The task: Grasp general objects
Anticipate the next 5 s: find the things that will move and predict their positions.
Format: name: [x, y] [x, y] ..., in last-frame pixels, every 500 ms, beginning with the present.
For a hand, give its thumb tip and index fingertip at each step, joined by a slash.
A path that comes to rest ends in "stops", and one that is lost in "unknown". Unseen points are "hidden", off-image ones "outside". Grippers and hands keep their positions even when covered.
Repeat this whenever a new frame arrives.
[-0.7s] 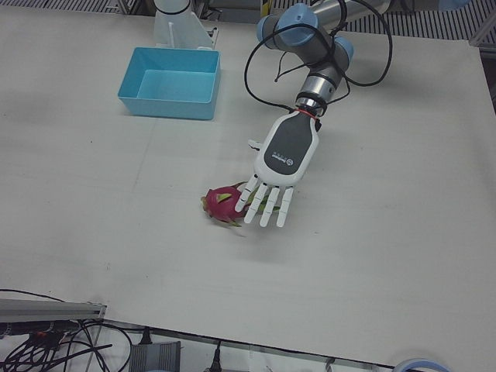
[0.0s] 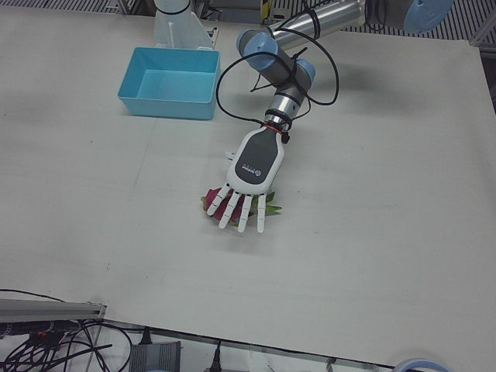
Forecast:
pink dragon fruit with green leaves: [236, 205] [236, 205] [236, 205] [236, 205] [236, 205] [236, 205] [236, 204] [238, 203] [235, 195] [220, 174] [206, 153]
white five-fingered robot hand: [227, 154]/[210, 213] [227, 160]/[209, 218] [225, 165]/[207, 222] [223, 169]/[204, 225] [223, 173]/[203, 228] [224, 177]/[205, 231] [226, 181]/[209, 230] [228, 183]/[213, 225] [225, 178]/[211, 215] [211, 157]/[192, 191] [198, 136]/[173, 167]

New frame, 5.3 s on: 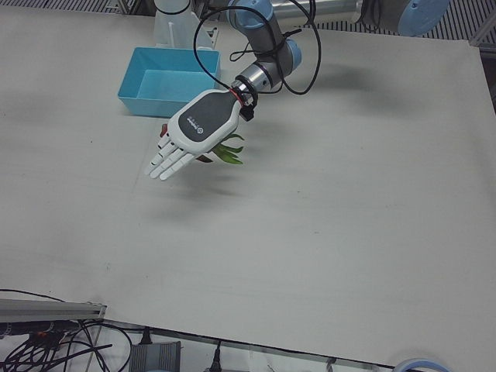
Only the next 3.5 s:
pink dragon fruit with green leaves: [197, 139] [193, 111] [196, 93] [193, 75] [178, 59] [175, 51] [172, 44] [172, 74]
white five-fingered robot hand: [188, 122]/[160, 150] [185, 94]/[157, 118] [188, 77]/[162, 100] [186, 60]/[160, 80] [169, 41]/[141, 64] [158, 28]/[130, 67] [148, 15]/[118, 71] [149, 13]/[115, 65]

